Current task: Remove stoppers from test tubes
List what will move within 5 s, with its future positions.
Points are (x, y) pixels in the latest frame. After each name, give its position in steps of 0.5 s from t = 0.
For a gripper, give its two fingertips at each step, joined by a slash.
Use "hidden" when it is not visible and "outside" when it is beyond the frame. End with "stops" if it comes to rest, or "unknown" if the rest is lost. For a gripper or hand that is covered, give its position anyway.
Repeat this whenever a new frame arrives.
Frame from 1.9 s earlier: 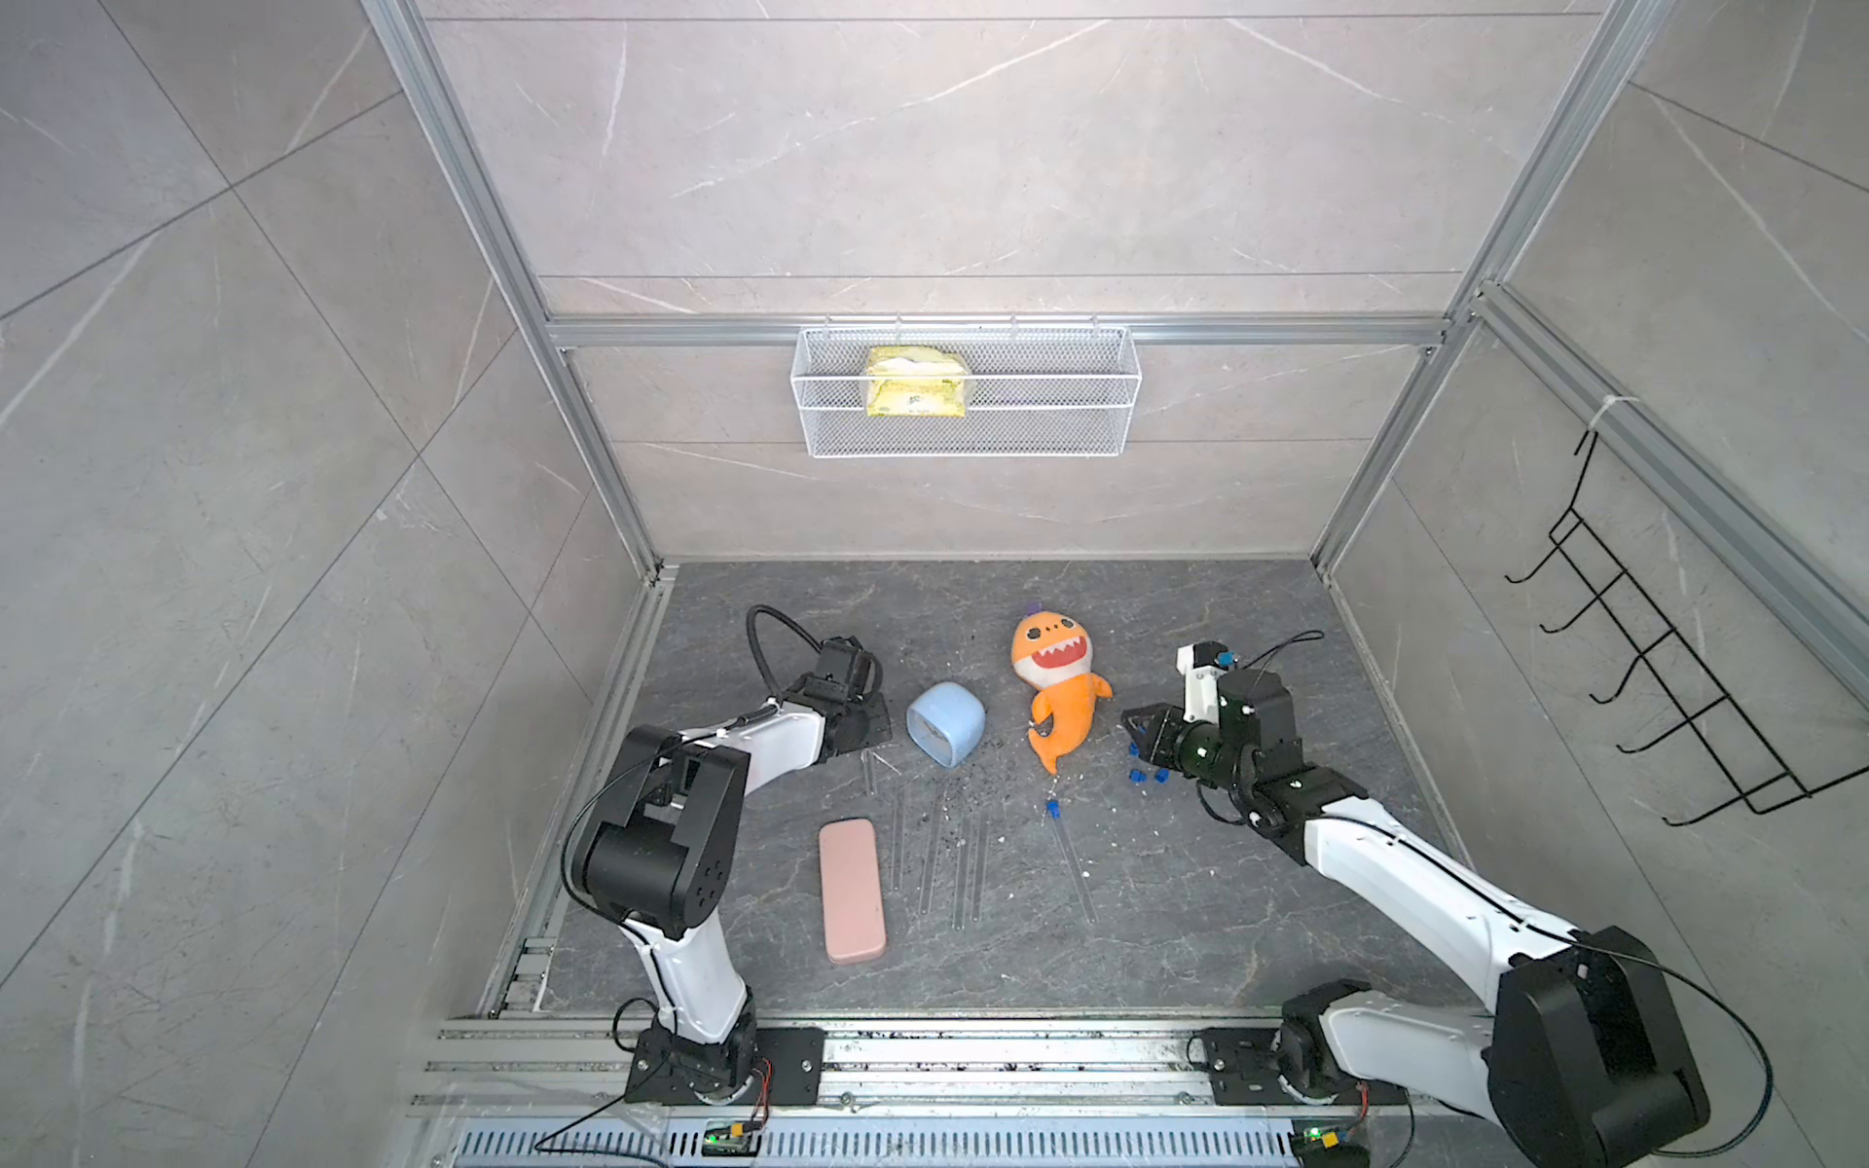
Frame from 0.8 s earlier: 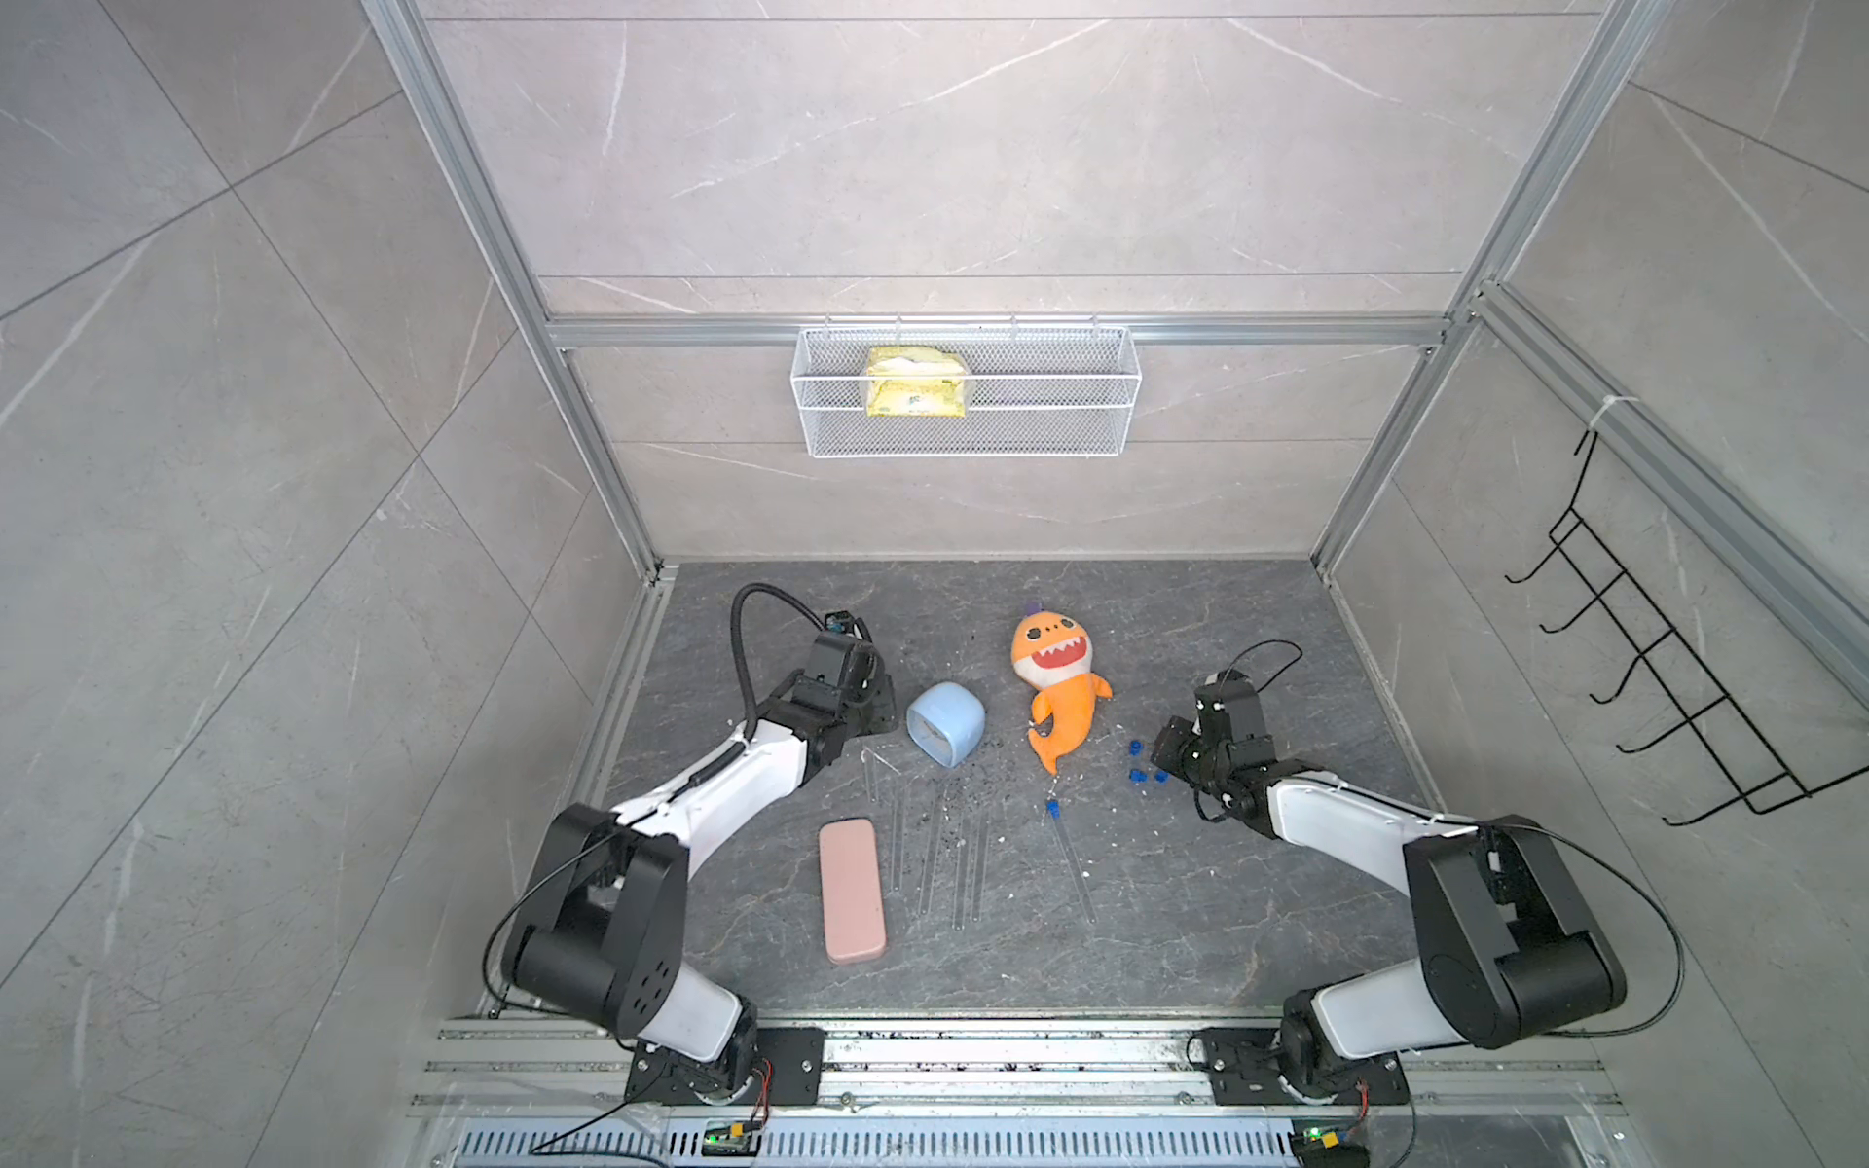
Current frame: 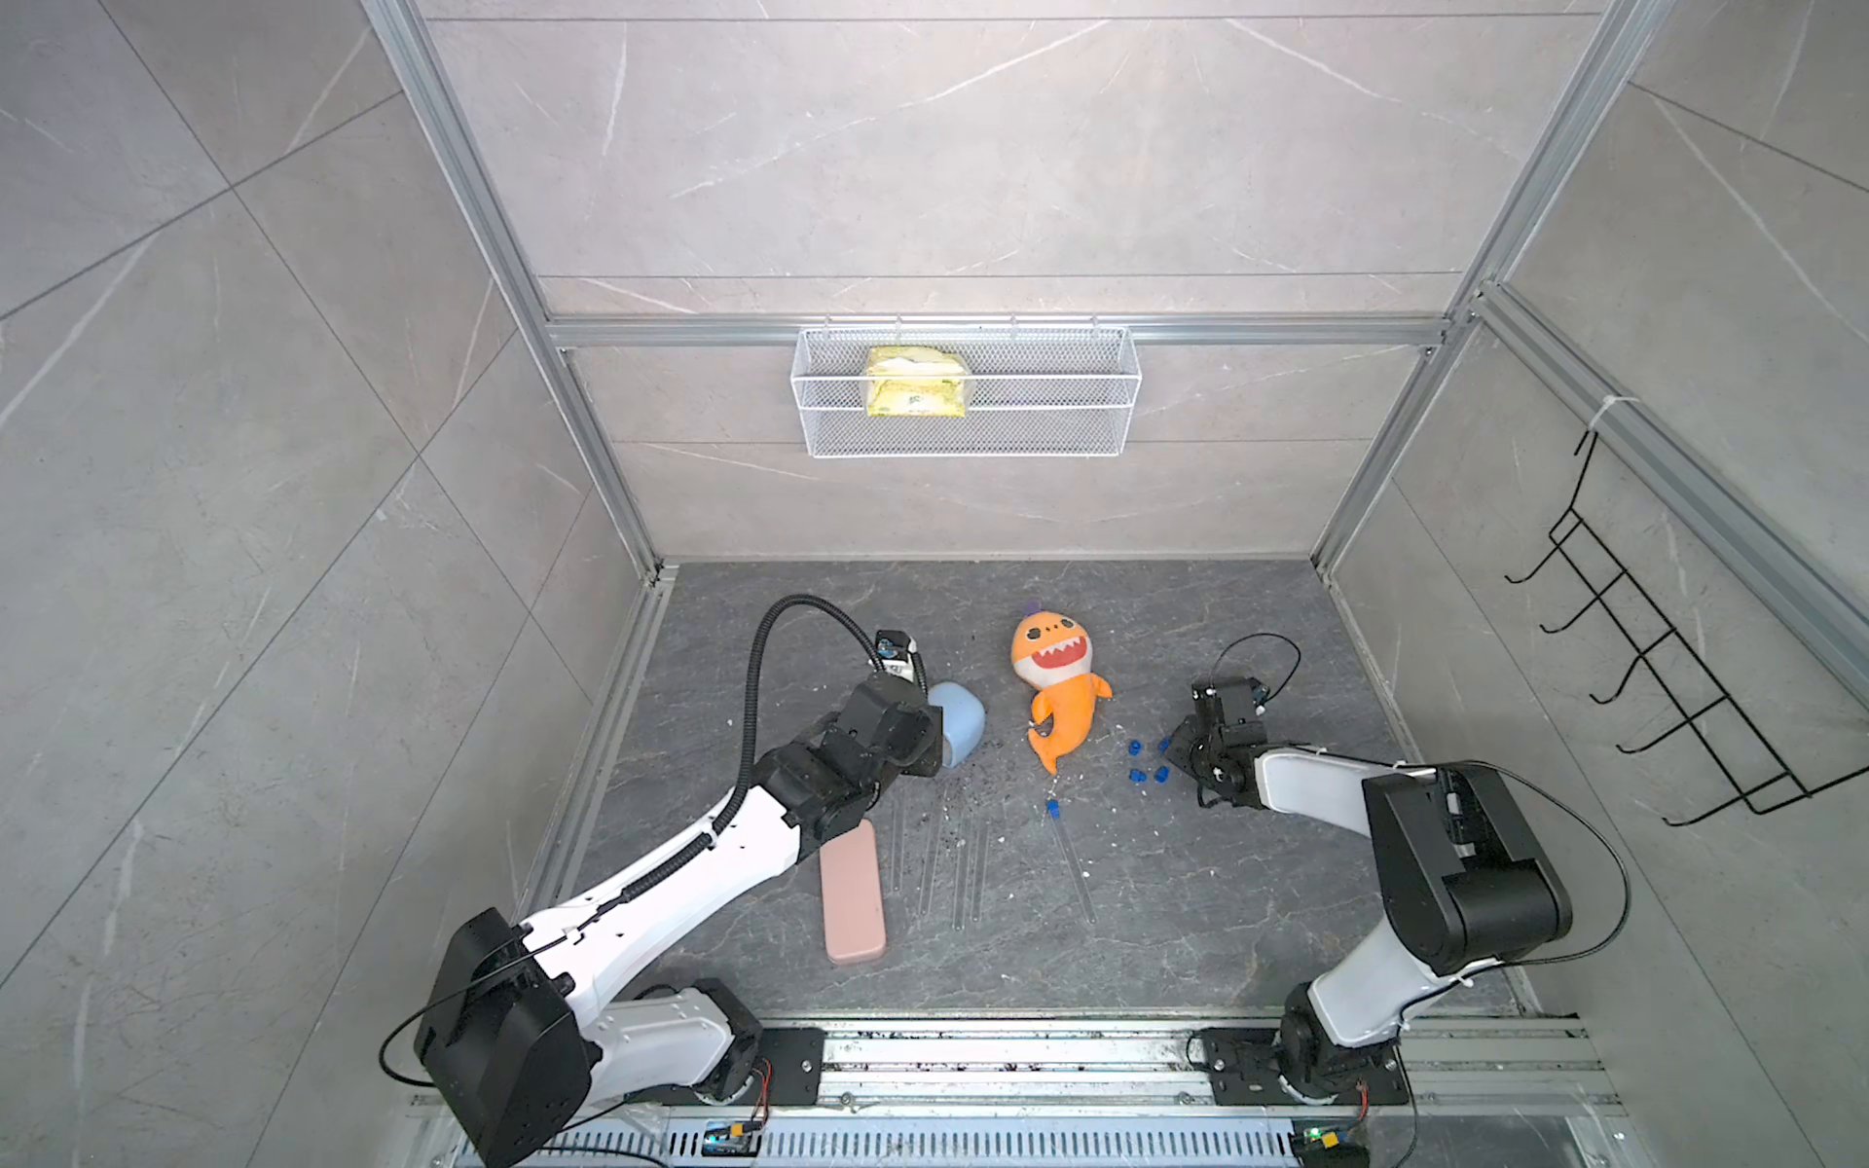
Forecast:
clear glass test tube: (1072, 864) (1072, 864) (1072, 864) (1072, 864) (1072, 864) (1065, 864) (1058, 867) (1053, 871) (1046, 869) (1046, 808) (1055, 788)
small blue stopper: (1051, 806) (1051, 806) hidden hidden hidden hidden hidden hidden hidden hidden (1092, 730)
robot's left gripper: (894, 712)/(936, 715) (913, 718)/(956, 724) (1012, 766)/(1052, 771) (1045, 808)/(1087, 811) (1045, 826)/(1084, 829) (1055, 836)/(1068, 837) (1039, 842)/(1059, 847) (1045, 850)/(1057, 852) (1039, 851)/(1048, 854) (1042, 775)/(1050, 778) (1065, 777)/(1073, 782)
robot's right gripper: (1185, 746)/(1196, 754) (1185, 717)/(1209, 733) (1173, 695)/(1194, 706) (1183, 705)/(1205, 714) (1182, 706)/(1203, 716) (1173, 713)/(1195, 723) (1167, 712)/(1188, 723) (1167, 712)/(1188, 723) (1166, 712)/(1186, 724) (1159, 708)/(1177, 718) (1112, 718)/(1126, 727)

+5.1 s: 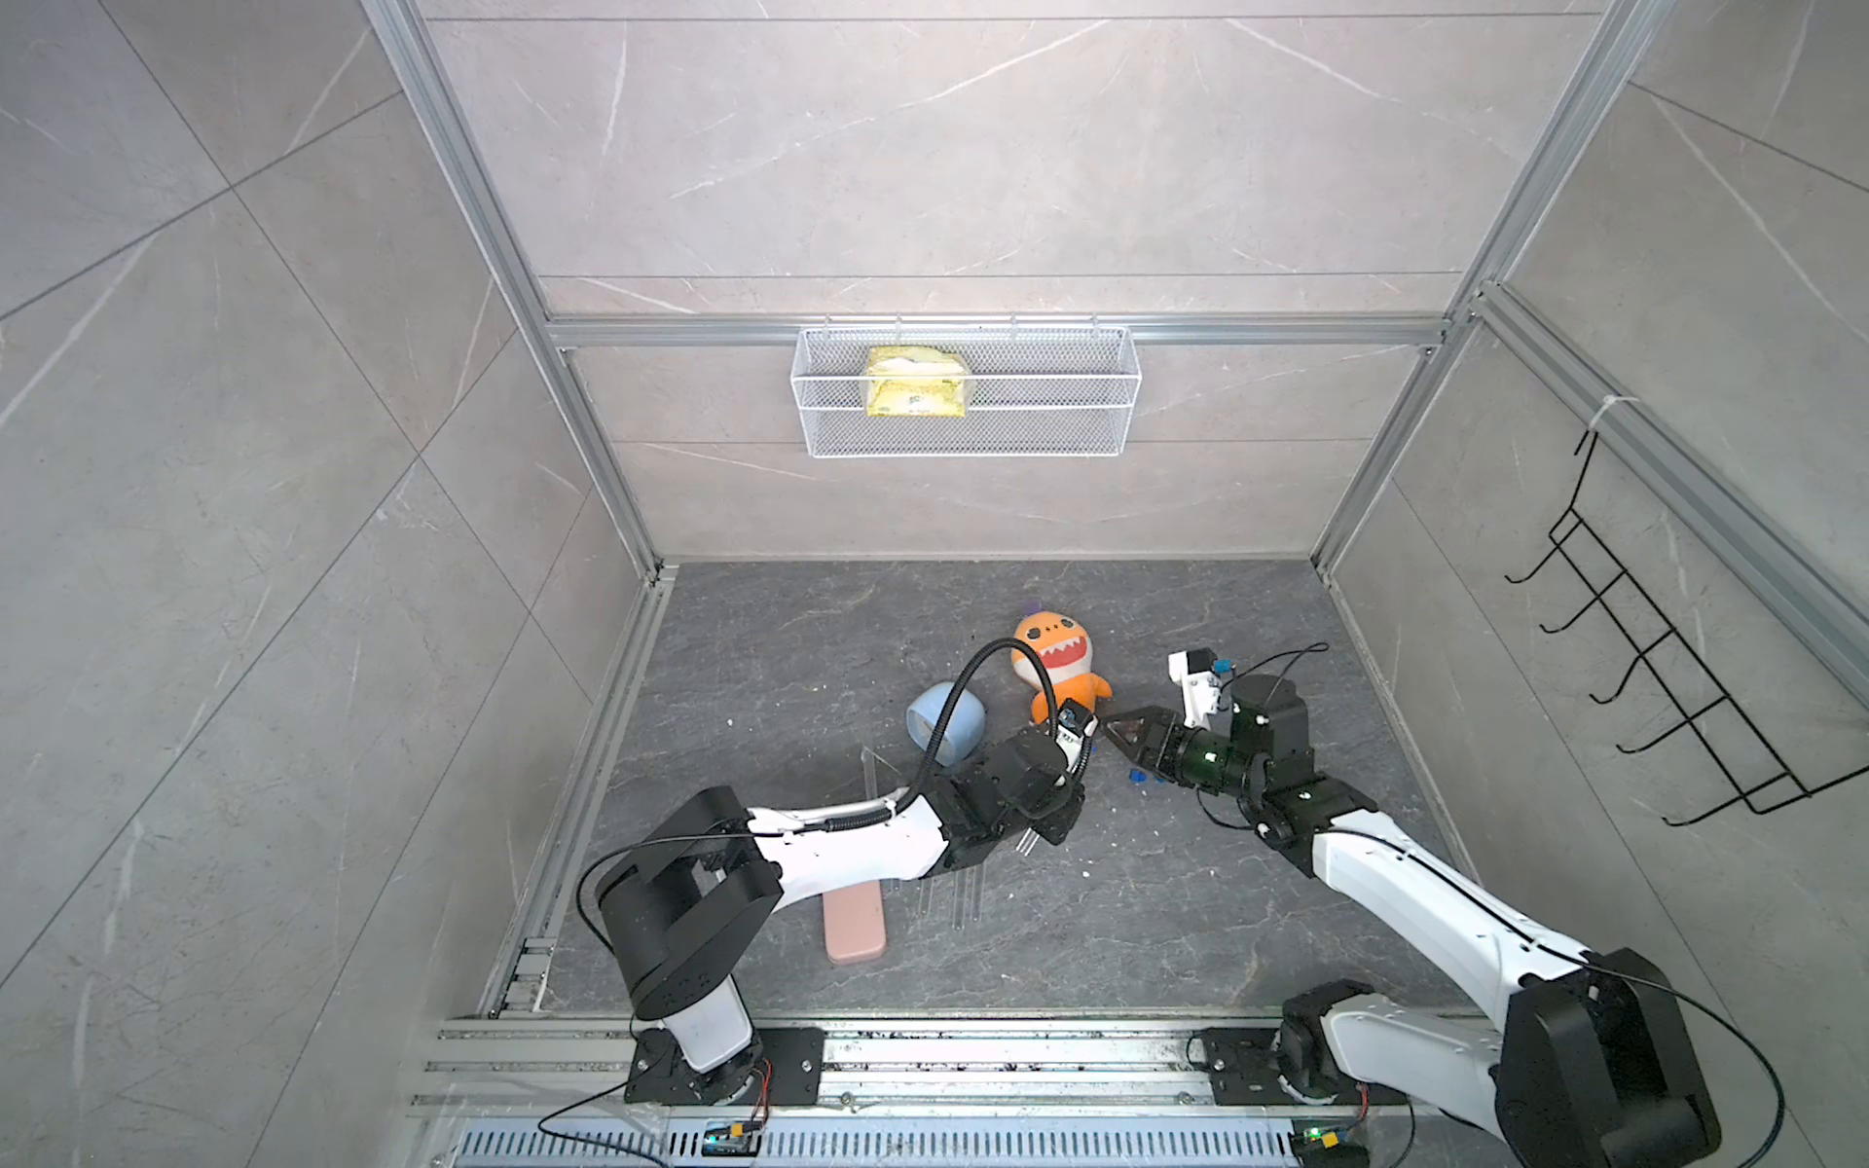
robot's right gripper: (1099, 722)/(1113, 731) (1090, 713)/(1104, 721) (1076, 717)/(1088, 724) stops

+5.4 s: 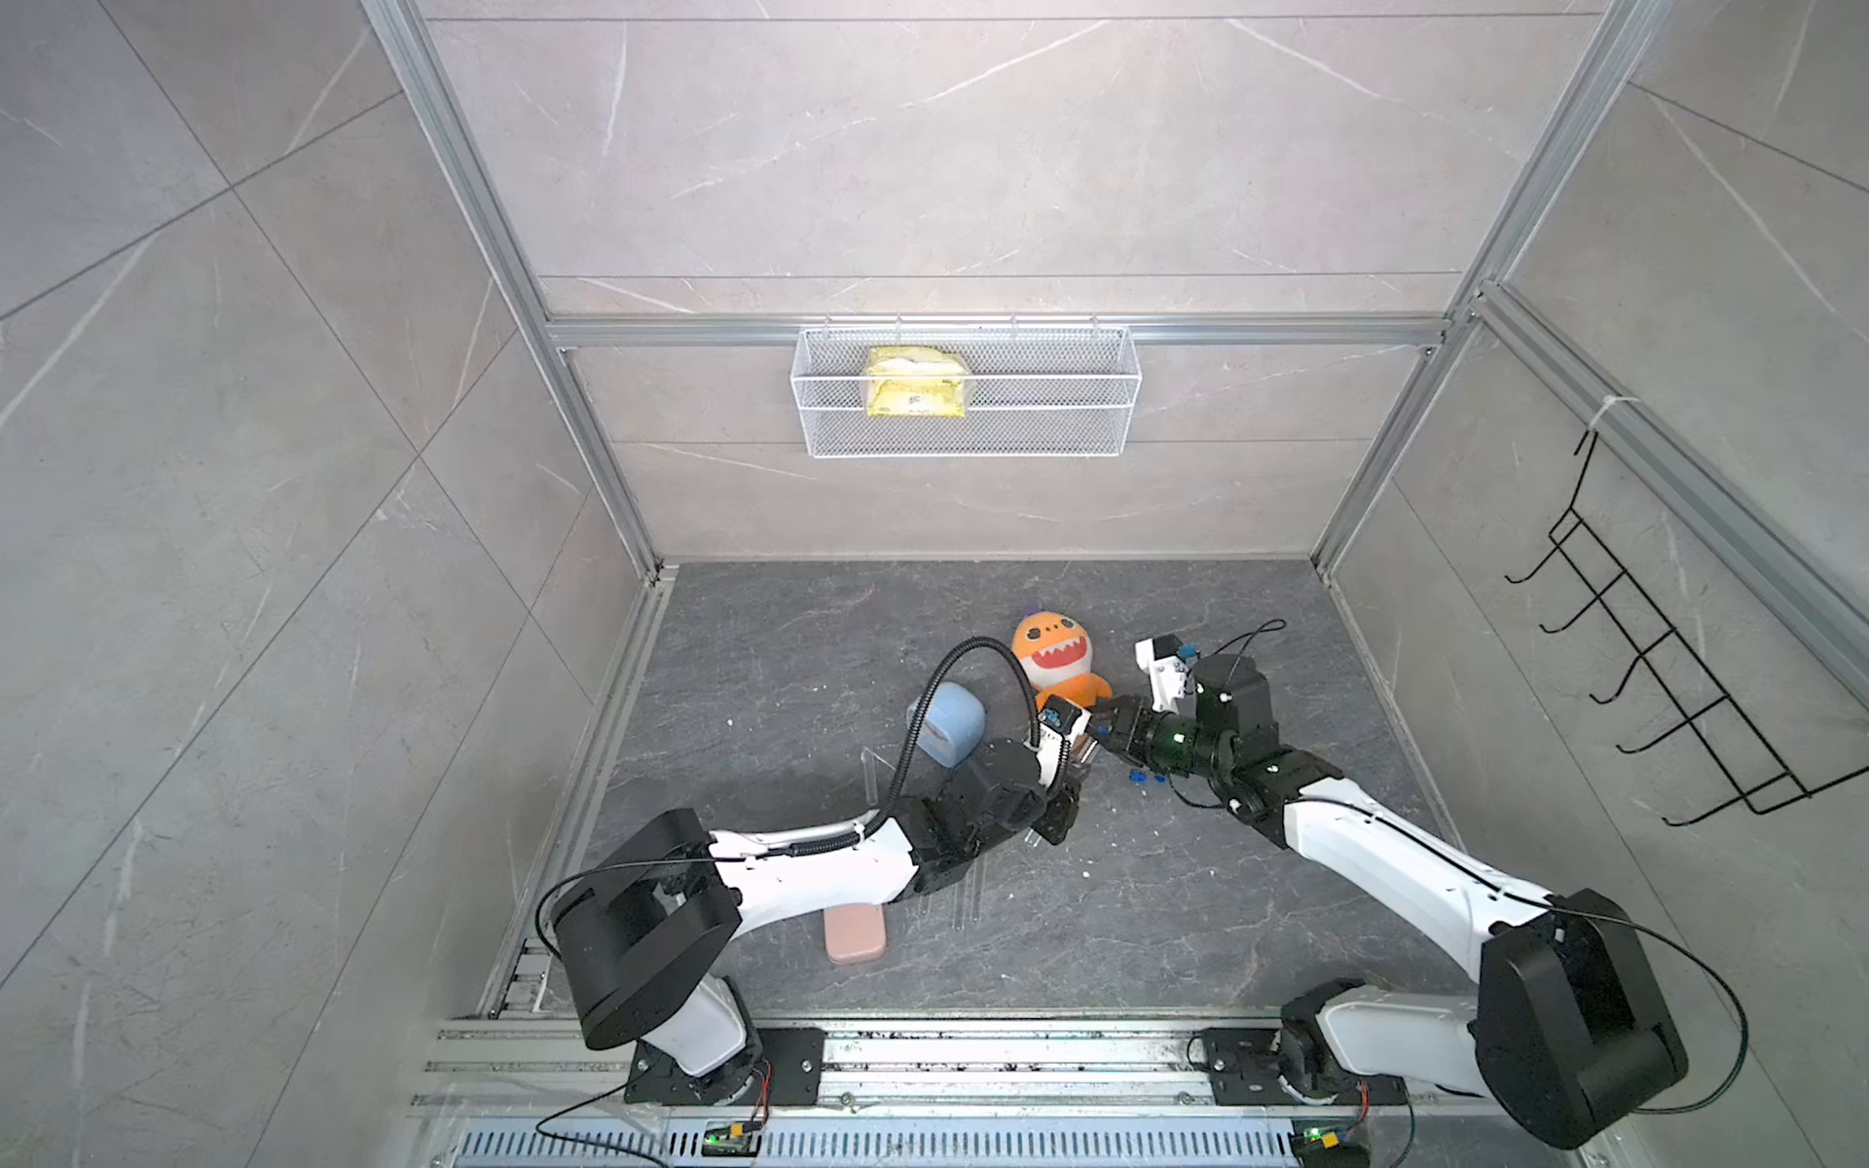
clear glass test tube: (1060, 783) (1059, 783) (1055, 783) (1035, 806) (992, 821) (921, 809) (828, 781) stops
robot's left gripper: (1077, 764)/(1084, 769) (1076, 765)/(1084, 770) (1074, 766)/(1082, 771) (1058, 781)/(1065, 785) (1032, 804)/(1039, 809) (938, 744)/(946, 746) (800, 739)/(807, 738) (807, 747)/(815, 746) (806, 743)/(830, 737) (795, 722)/(831, 713) (768, 712)/(811, 702)
robot's right gripper: (1077, 714)/(1082, 718) (1077, 715)/(1082, 719) (1073, 714)/(1079, 717) (1099, 684)/(1105, 688) (1111, 660)/(1117, 664) (1130, 689)/(1137, 691) (1143, 712)/(1150, 716) (1153, 726)/(1161, 729) (1152, 733)/(1160, 736) (1158, 745)/(1166, 749) (1163, 758)/(1171, 762)

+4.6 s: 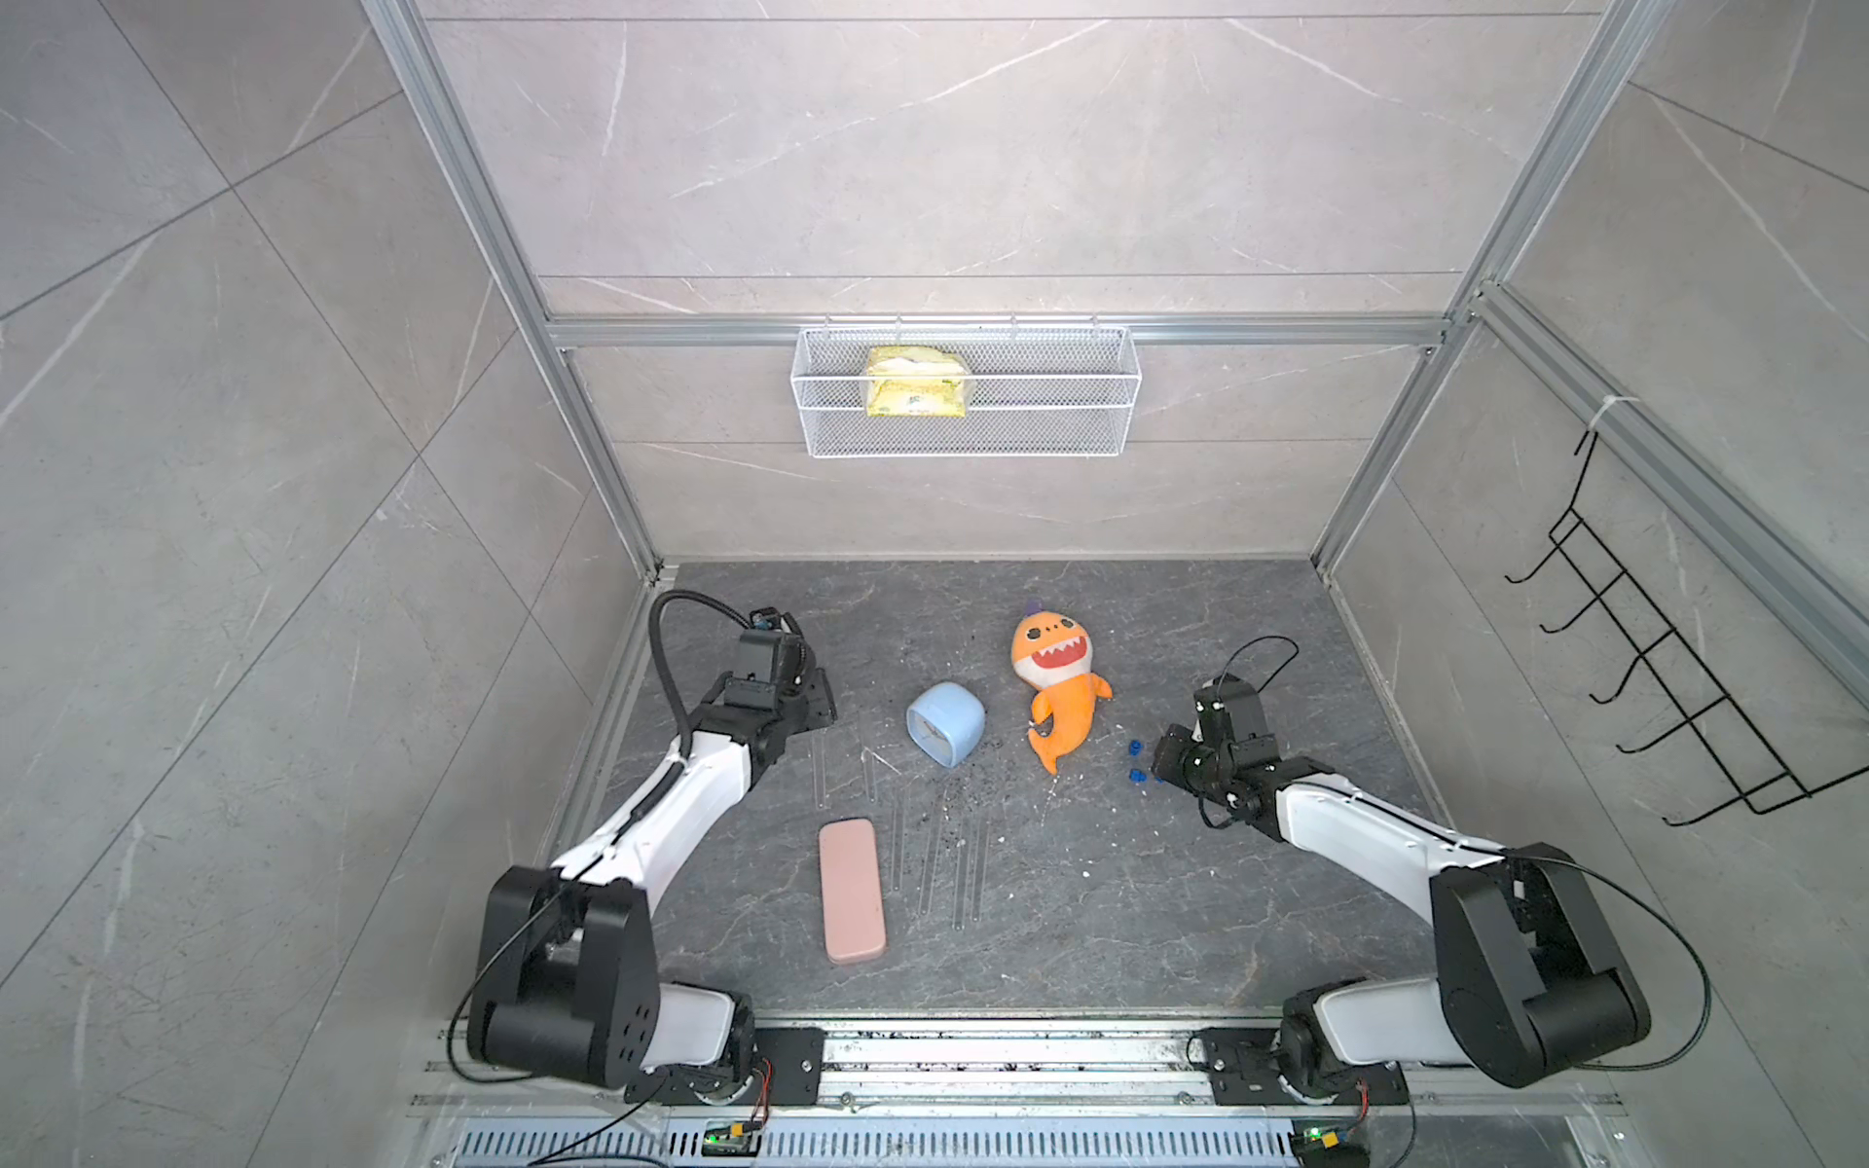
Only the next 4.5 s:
robot's left gripper: (786, 700)/(825, 690) (766, 721)/(809, 711) (768, 741)/(810, 729) (764, 745)/(807, 732) (763, 746)/(807, 734) (751, 751)/(797, 743) (705, 759)/(753, 747) (702, 756)/(749, 745) (701, 737)/(768, 725) (702, 738)/(769, 726)
robot's right gripper: (1160, 751)/(1168, 755) (1165, 756)/(1173, 760) (1126, 765)/(1135, 768) (1097, 774)/(1109, 776) (1097, 762)/(1121, 765) (1159, 684)/(1210, 687) (1210, 688)/(1267, 696) (1205, 711)/(1261, 717) (1191, 712)/(1249, 715) (1181, 708)/(1252, 709)

